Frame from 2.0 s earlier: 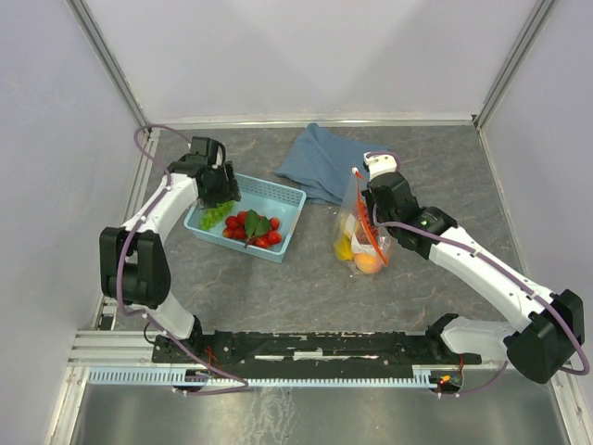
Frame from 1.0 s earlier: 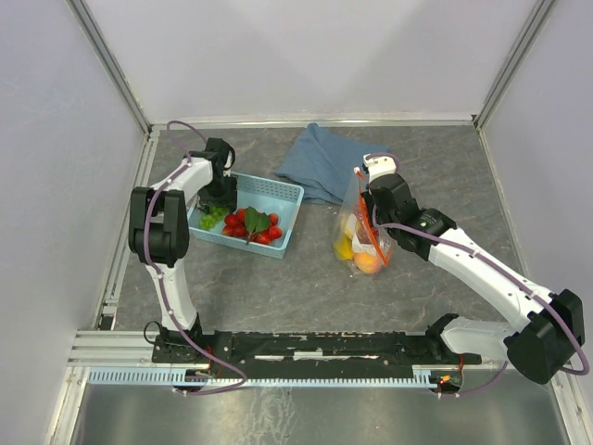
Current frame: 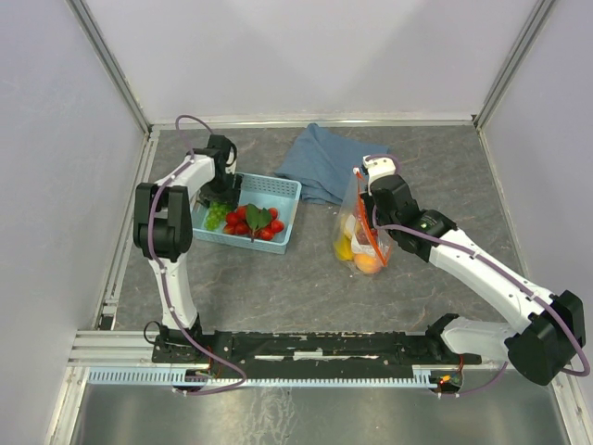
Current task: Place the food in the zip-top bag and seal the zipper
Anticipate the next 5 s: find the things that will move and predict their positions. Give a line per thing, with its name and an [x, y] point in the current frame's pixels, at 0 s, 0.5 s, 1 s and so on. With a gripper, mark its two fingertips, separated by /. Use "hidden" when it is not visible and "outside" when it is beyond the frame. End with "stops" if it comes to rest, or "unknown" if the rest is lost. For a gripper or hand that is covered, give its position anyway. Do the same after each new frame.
green grape bunch: [217, 213] [217, 207] [217, 201] [224, 189] [262, 196] [308, 202] [338, 206] [344, 221] [348, 234] stops
clear bag with orange zipper: [361, 227] [361, 228] [361, 229] [383, 234] [385, 232] [378, 231] [371, 232] [366, 232] [362, 233] stops
orange peach: [368, 261] [367, 261] [367, 261] [398, 255] [408, 256] [397, 258] [390, 258] [383, 259] [378, 260] stops
purple grape bunch: [366, 229] [365, 227] [364, 226] [381, 225] [388, 226] [377, 226] [368, 223] [363, 225] [360, 226] stops
robot's left gripper: [209, 208]/[231, 211] [222, 211]/[228, 211] [219, 193]/[221, 193] [224, 180]/[226, 180] [263, 189]/[264, 189] [311, 193]/[312, 193] [344, 195]/[345, 195] [351, 215]/[353, 215] [352, 236]/[354, 236] [346, 241]/[360, 243] [327, 232]/[348, 234]
robot's right gripper: [371, 208]/[371, 208] [371, 208]/[371, 208] [375, 208]/[375, 208] [396, 199]/[396, 199] [392, 202]/[392, 202] [378, 204]/[378, 204] [369, 205]/[369, 205] stops

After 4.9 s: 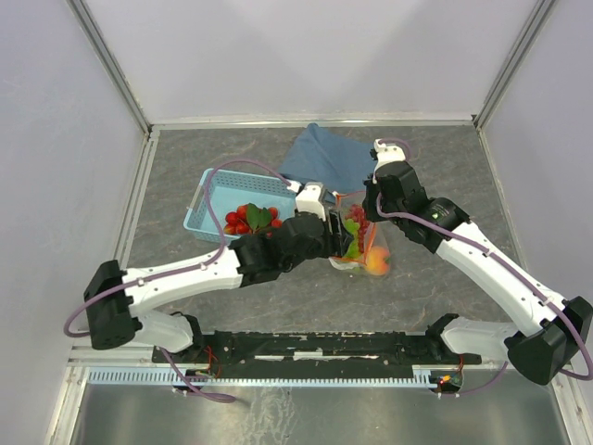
green grape bunch: [349, 238] [347, 236] [341, 231] [336, 229] stops
red fruit bunch with leaves: [254, 221] [254, 221] hidden hidden hidden hidden [254, 222] [255, 222] [257, 222] [255, 209] [263, 184]
clear bag with orange zipper: [360, 234] [358, 233] [353, 231] [348, 230] stops
orange peach: [377, 261] [372, 261] [358, 262] [348, 265] stops
robot's left gripper: [332, 234]/[352, 236] [326, 237]/[340, 239] [338, 219]/[338, 219] [326, 214]/[326, 214] [324, 210]/[324, 210] [305, 204]/[323, 207] [250, 216]/[270, 215] [242, 225]/[259, 221] [253, 233]/[261, 231] [252, 219]/[254, 219] [262, 194]/[264, 193]
robot's right gripper: [365, 203]/[365, 203] [365, 203]/[365, 203] [381, 200]/[381, 200] [377, 206]/[380, 205] [379, 203]/[379, 203] [378, 201]/[378, 201] [375, 199]/[375, 199] stops

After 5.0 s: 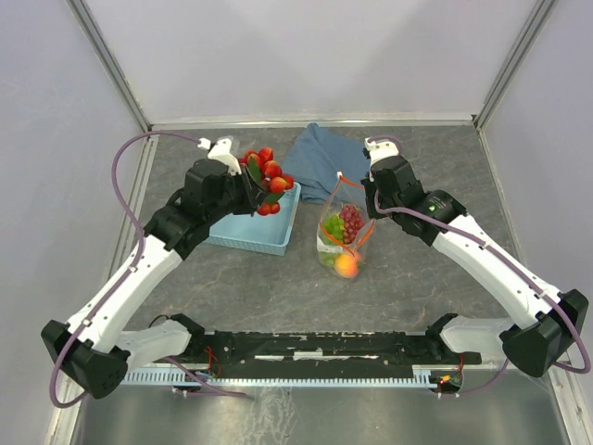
green grape bunch: [333, 227] [333, 227] [333, 227] [333, 229] [333, 230] [332, 232] [329, 233] [324, 232] stops
red fruit bunch with leaves: [265, 181] [296, 178] [330, 184] [337, 203] [340, 214] [341, 222] [337, 224] [333, 222] [331, 216] stops
clear bag with orange zipper: [346, 227] [346, 227] [345, 227] [345, 227] [344, 228] [342, 229] [339, 231] [335, 231] [330, 229] stops
orange peach: [347, 265] [347, 265] [347, 265] [347, 265] [347, 265] [347, 264] [346, 265] [341, 265] [333, 262] stops
robot's left gripper: [264, 193]/[267, 193] [298, 192]/[301, 192] [332, 199]/[334, 199] [332, 216]/[335, 216] [331, 235]/[334, 236] [335, 241]/[338, 242] [330, 236]/[332, 237] [330, 232]/[332, 233] [332, 216]/[334, 216] [326, 235]/[330, 236] [318, 224]/[338, 228]
robot's right gripper: [371, 201]/[371, 201] [369, 201]/[369, 201] [368, 200]/[368, 200] [367, 199]/[367, 199] [365, 198]/[365, 198] [360, 199]/[360, 199] [353, 203]/[353, 203] [349, 203]/[349, 203] [345, 206]/[345, 206] [351, 203]/[351, 203] [354, 201]/[354, 201]

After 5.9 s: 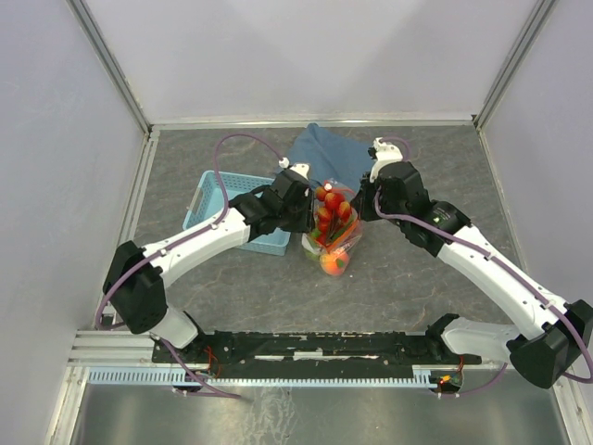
red fruit bunch with leaves: [333, 216] [333, 218] [334, 221] [335, 223] [336, 225] [338, 226] [340, 225] [342, 225] [345, 225] [343, 226] [335, 229]
orange peach: [335, 261] [333, 261] [331, 261] [329, 260] [327, 260] [323, 259] [319, 259] [319, 258] [323, 258] [323, 258] [314, 257]
robot's left gripper: [303, 223]/[313, 224] [306, 211]/[306, 211] [313, 208]/[313, 208] [315, 209]/[315, 209] [312, 207]/[312, 207] [312, 205]/[312, 205] [316, 207]/[316, 207] [318, 208]/[319, 209] [314, 235]/[326, 241] [307, 243]/[314, 245] [297, 225]/[297, 225]
robot's right gripper: [353, 201]/[353, 201] [356, 206]/[359, 206] [335, 182]/[349, 175] [316, 200]/[331, 187] [315, 222]/[326, 209] [333, 201]/[348, 188] [350, 202]/[367, 190] [364, 198]/[364, 198] [368, 196]/[368, 196] [370, 194]/[370, 194] [374, 193]/[374, 193]

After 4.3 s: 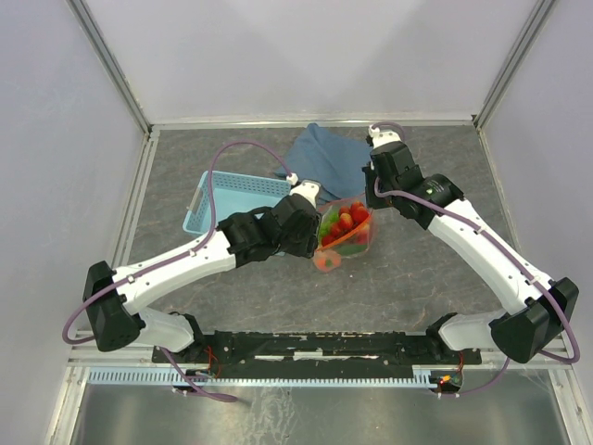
green grape bunch: [328, 225] [329, 230] [330, 236] [331, 241] [331, 246] [334, 248] [337, 250] [340, 251] [343, 252] stops
red fruit bunch with leaves: [347, 225] [338, 228] [330, 231] [321, 234] [313, 236] [313, 238] [316, 238] [319, 239] [322, 239] stops
clear bag with orange zipper: [343, 234] [336, 233] [328, 233] [321, 232] [314, 232] [313, 232] [315, 232] [317, 232] [320, 233] [323, 235] [324, 236]
orange peach: [326, 258] [317, 257] [309, 257] [300, 256] [291, 256] [291, 256] [294, 255] [297, 255] [301, 254] stops
purple grape bunch: hidden hidden hidden hidden [324, 257] [327, 257] [330, 258] [334, 259] [337, 260] stops
robot's left gripper: [302, 240]/[316, 245] [308, 231]/[308, 231] [289, 228]/[289, 228] [274, 218]/[274, 218] [270, 212]/[270, 212] [270, 211]/[270, 211] [268, 211]/[268, 211] [261, 209]/[261, 209] [263, 188]/[278, 197] [329, 210]/[342, 225] [349, 224]/[349, 224]
robot's right gripper: [370, 195]/[370, 195] [376, 192]/[376, 192] [356, 199]/[370, 195] [354, 213]/[376, 196] [355, 219]/[370, 201] [346, 223]/[352, 203] [344, 227]/[346, 216] [350, 224]/[350, 224] [355, 223]/[355, 223] stops

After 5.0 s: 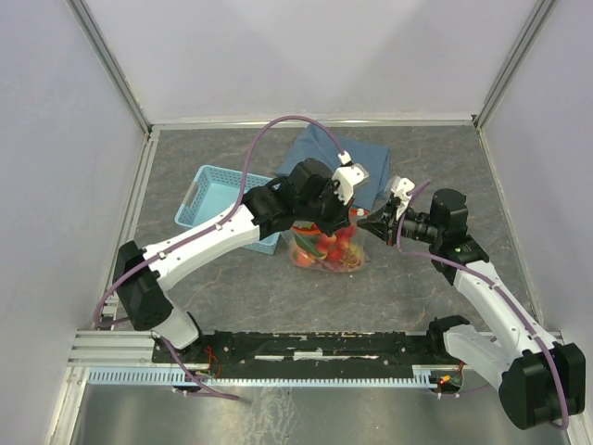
green grape bunch: [347, 254] [347, 256] [345, 259] [345, 260] [345, 261] [346, 263] [346, 264] [346, 264] [347, 263] [353, 259] [359, 255]
robot's left gripper: [350, 224]/[350, 224] [350, 230]/[350, 230] [348, 234]/[348, 234] [348, 236]/[348, 236] [346, 229]/[348, 234] [350, 215]/[358, 234] [363, 227]/[364, 234] [357, 228]/[357, 228] [351, 226]/[351, 226] [347, 225]/[347, 225] [336, 218]/[337, 219]
robot's right gripper: [357, 223]/[357, 223] [353, 227]/[354, 224] [350, 235]/[353, 221] [349, 237]/[350, 228] [349, 233]/[349, 233] [350, 234]/[350, 234] [350, 237]/[350, 237] [350, 236]/[350, 236] [351, 233]/[351, 233] [352, 231]/[352, 231] [359, 221]/[359, 221]

